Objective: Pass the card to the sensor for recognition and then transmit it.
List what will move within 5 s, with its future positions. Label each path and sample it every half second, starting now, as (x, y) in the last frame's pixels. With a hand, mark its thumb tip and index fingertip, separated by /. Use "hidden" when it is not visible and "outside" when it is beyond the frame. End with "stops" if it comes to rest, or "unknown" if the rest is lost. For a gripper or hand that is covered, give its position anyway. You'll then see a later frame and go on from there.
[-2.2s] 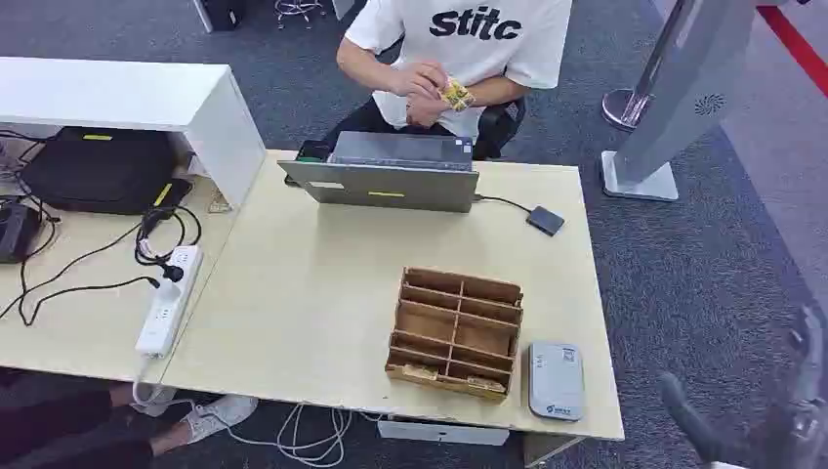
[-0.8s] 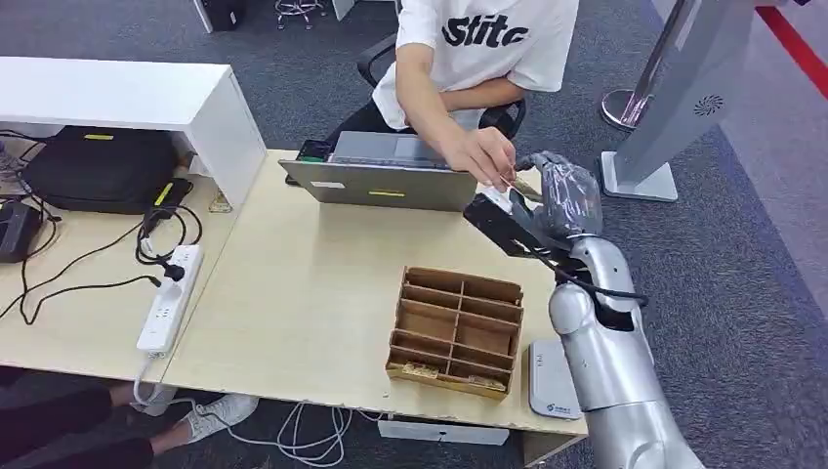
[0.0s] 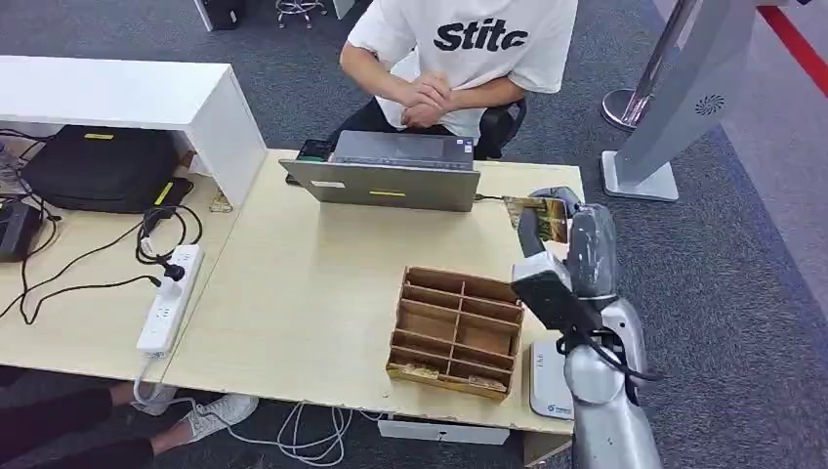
yellow printed card: (534, 218) (558, 312) (556, 348) (552, 354) (531, 309) (507, 252) (482, 194) (441, 155) (408, 94) (405, 109) (408, 109)
robot hand: (528, 211)/(533, 196) (553, 307)/(557, 292) (552, 346)/(556, 332) (548, 352)/(553, 339) (528, 307)/(532, 292) (503, 251)/(507, 232) (478, 194)/(482, 173) (456, 176)/(454, 143) (453, 223)/(472, 125) (435, 339)/(459, 245) (444, 386)/(455, 300)
human hand on the left: (437, 95)/(449, 98) (412, 99)/(409, 109) (409, 104)/(399, 119) (401, 100)/(393, 115) (416, 116)/(406, 136) (438, 137)/(424, 165) (460, 159)/(442, 193) (430, 148)/(430, 161) (400, 94)/(405, 100) (411, 106)/(397, 122) (417, 104)/(401, 124)

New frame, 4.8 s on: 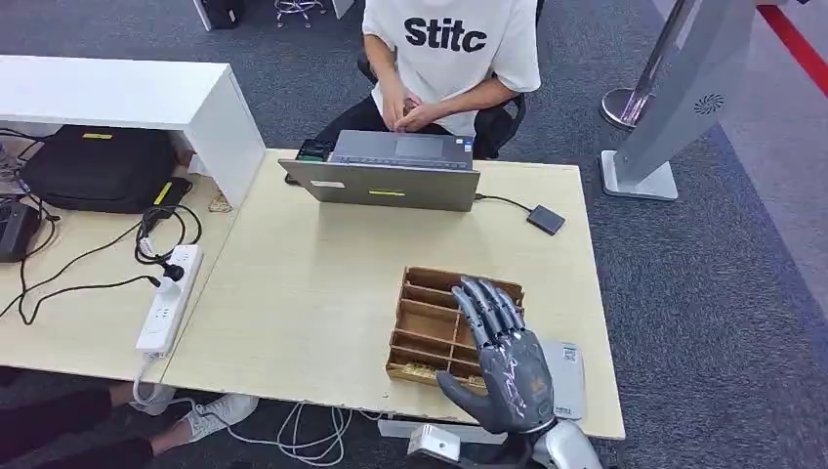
gold hotel card: (485, 385) (485, 385) (485, 385) (485, 385) (485, 385) (485, 385) (488, 382) (494, 382) (514, 345) (443, 284) (396, 184)
robot hand: (440, 376)/(455, 289) (450, 400)/(455, 317) (455, 407)/(457, 326) (467, 416)/(464, 338) (471, 422)/(466, 346) (473, 414)/(470, 339) (480, 395)/(480, 374) (489, 391)/(486, 374) (506, 354)/(506, 341) (449, 287)/(448, 269) (406, 197)/(411, 168)
human hand on the left: (418, 102)/(402, 123) (415, 106)/(399, 126) (400, 105)/(387, 127) (402, 107)/(386, 128) (403, 108)/(386, 128) (406, 108)/(388, 129) (409, 109)/(391, 130) (414, 110)/(397, 130) (384, 95)/(373, 119) (416, 114)/(416, 111) (395, 167)/(360, 201)

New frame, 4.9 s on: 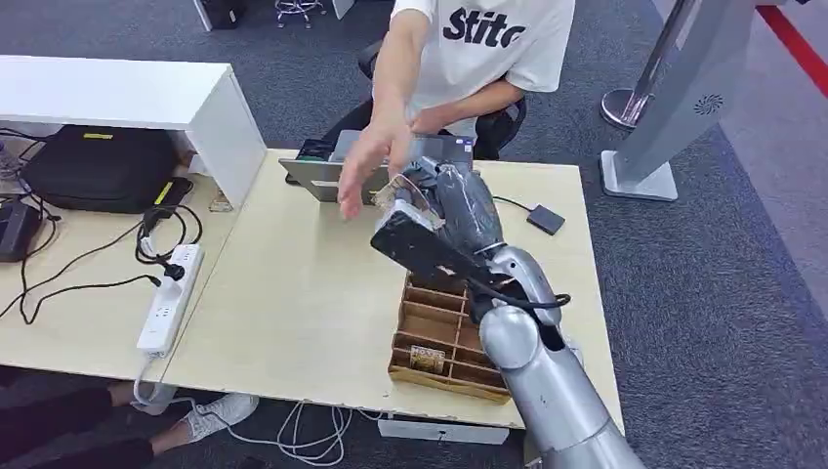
gold hotel card: (395, 193) (400, 147) (402, 111) (397, 119) (395, 123) hidden hidden (484, 390) stops
gold hotel card: (427, 359) (427, 359) (427, 359) (430, 362) (428, 363) (428, 363) (428, 363) hidden (431, 364) (428, 372) (425, 377)
robot hand: (402, 194)/(404, 172) (420, 207)/(440, 151) (485, 223)/(522, 154) (642, 304)/(687, 254) outside outside outside outside outside outside outside
human hand on the left: (395, 175)/(353, 212) (398, 136)/(386, 153) (400, 105)/(407, 108) (393, 106)/(387, 117) (397, 136)/(395, 147) (446, 281)/(454, 292) (478, 364)/(478, 389) (457, 368)/(443, 402) (421, 361)/(414, 379) (426, 364)/(419, 380) (427, 311)/(419, 328)
human hand on the right: (410, 122)/(405, 131) (406, 117)/(398, 127) (405, 108)/(393, 123) (408, 111)/(395, 119) (413, 115)/(404, 125) (423, 123)/(416, 130) (427, 127)/(421, 132) (420, 126)/(414, 132) (411, 124)/(404, 130) stops

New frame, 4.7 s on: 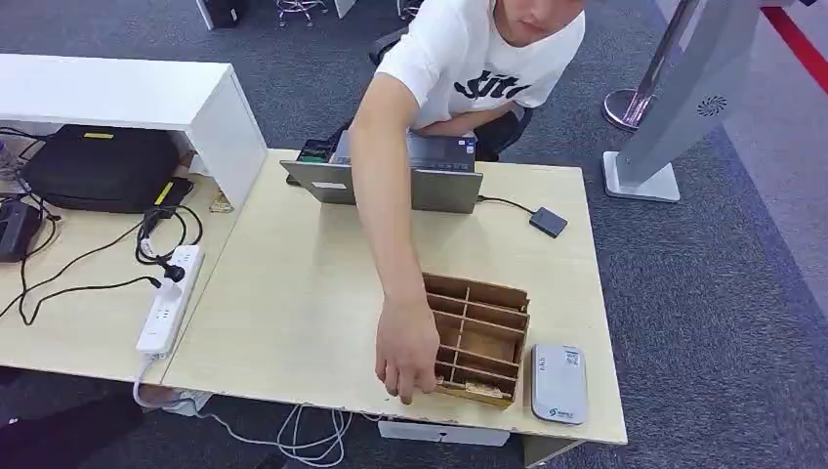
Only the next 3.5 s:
yellow printed card: hidden hidden hidden (393, 111) (384, 113) (374, 115) stops
human hand on the left: (433, 373)/(428, 390) (422, 270)/(413, 287) (412, 167)/(398, 185) (402, 106)/(385, 124) (393, 109)/(375, 125) (385, 112)/(365, 126) stops
human hand on the right: (417, 128)/(410, 133) (409, 124)/(401, 132) (402, 120)/(392, 130) (394, 118)/(384, 129) (386, 119)/(376, 129) (377, 119)/(368, 128) stops

